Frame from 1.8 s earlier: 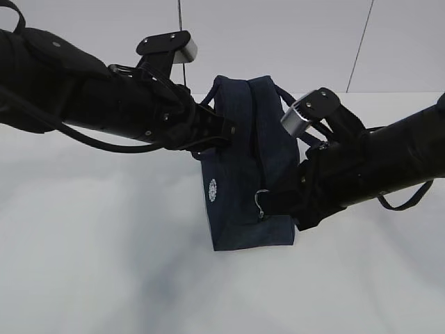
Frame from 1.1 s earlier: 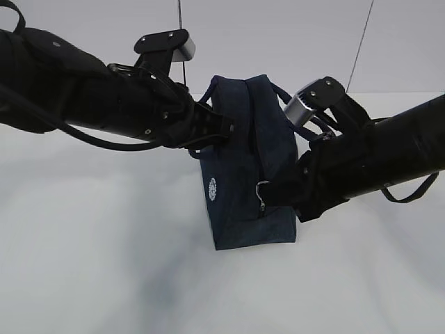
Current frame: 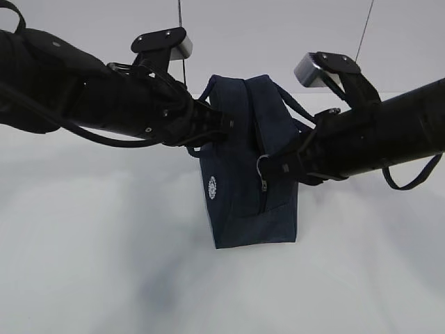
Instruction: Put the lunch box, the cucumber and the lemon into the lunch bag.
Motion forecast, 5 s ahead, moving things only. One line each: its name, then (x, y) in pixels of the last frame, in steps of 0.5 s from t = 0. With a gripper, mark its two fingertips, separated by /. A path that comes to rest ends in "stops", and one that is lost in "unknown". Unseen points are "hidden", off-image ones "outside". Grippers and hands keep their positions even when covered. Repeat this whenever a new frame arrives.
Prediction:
robot's left gripper: (246, 138)/(248, 138) (246, 137)/(247, 137) (243, 134)/(245, 134) (242, 132)/(244, 132) (241, 131)/(242, 131) (240, 130)/(241, 130) (239, 129)/(241, 129) (239, 129)/(240, 129) (238, 128)/(240, 128) (227, 115)/(254, 114) (223, 133)/(251, 134)
robot's right gripper: (259, 171)/(259, 171) (256, 139)/(256, 139) (256, 117)/(256, 117) (252, 112)/(252, 112) (247, 119)/(247, 119) (248, 111)/(248, 111) (250, 108)/(250, 108) (251, 103)/(251, 103) (251, 101)/(251, 101) (252, 104)/(252, 104) (252, 105)/(252, 105)

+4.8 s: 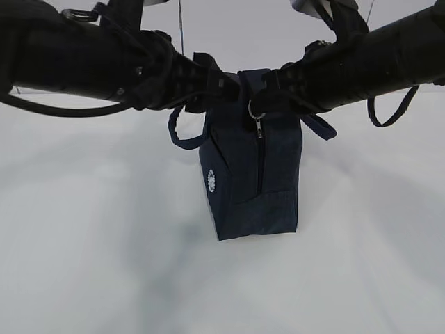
navy lunch bag: (251, 153) (251, 153) (252, 153) (251, 153) (250, 153) (250, 152) (246, 149) (244, 148) (240, 145) (231, 141) (226, 141)
robot's left gripper: (232, 96)/(261, 96) (228, 138)/(255, 141) (242, 168)/(268, 171) (254, 169)/(254, 169) (253, 168)/(253, 168) (252, 168)/(252, 168) (244, 165)/(244, 165) (230, 160)/(230, 160) (212, 152)/(212, 152) (190, 141)/(190, 141) (182, 136)/(182, 136)
robot's right gripper: (252, 105)/(252, 105) (251, 106)/(251, 106) (250, 108)/(250, 108) (250, 108)/(250, 108) (252, 78)/(252, 78) (243, 69)/(243, 69) (233, 59)/(233, 59) (269, 52)/(269, 52) (274, 43)/(274, 43) (280, 51)/(280, 51) (288, 61)/(288, 61)

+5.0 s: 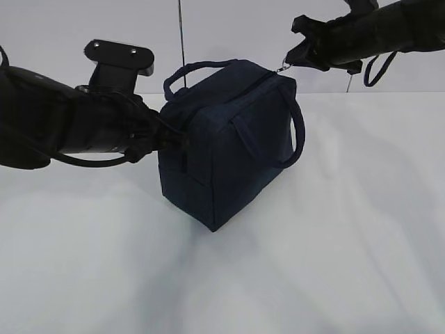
robot's left gripper: (182, 136)/(182, 136) (182, 133)/(182, 133) (187, 131)/(187, 131) (179, 113)/(179, 113) (183, 108)/(183, 108) (184, 107)/(184, 107) (184, 116)/(184, 116) (182, 111)/(182, 111) (189, 110)/(189, 110) stops
robot's right gripper: (288, 60)/(288, 60) (284, 74)/(284, 74) (280, 87)/(280, 87) (294, 77)/(294, 77) (296, 65)/(296, 65) (296, 81)/(296, 81) (296, 92)/(296, 92) (290, 92)/(290, 92) (283, 108)/(283, 108) (283, 116)/(283, 116) (276, 133)/(276, 133)

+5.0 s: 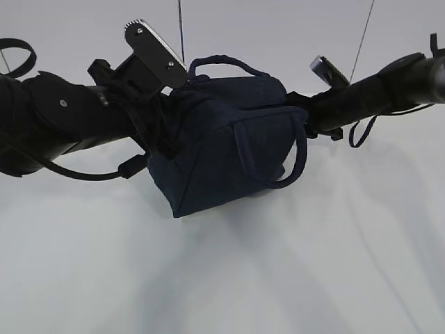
navy lunch bag: (222, 142) (220, 143) (211, 141) (206, 140) (202, 141) stops
robot's left gripper: (192, 110)/(192, 110) (191, 109)/(191, 109) (173, 102)/(173, 102) (160, 92)/(175, 106) (148, 77)/(172, 97) (105, 25)/(136, 39) (107, 8)/(121, 48) outside outside stops
robot's right gripper: (276, 133)/(276, 133) (267, 140)/(267, 140) (260, 130)/(267, 135) (282, 125)/(291, 127) (283, 92)/(295, 88) (297, 54)/(309, 47) outside outside outside stops

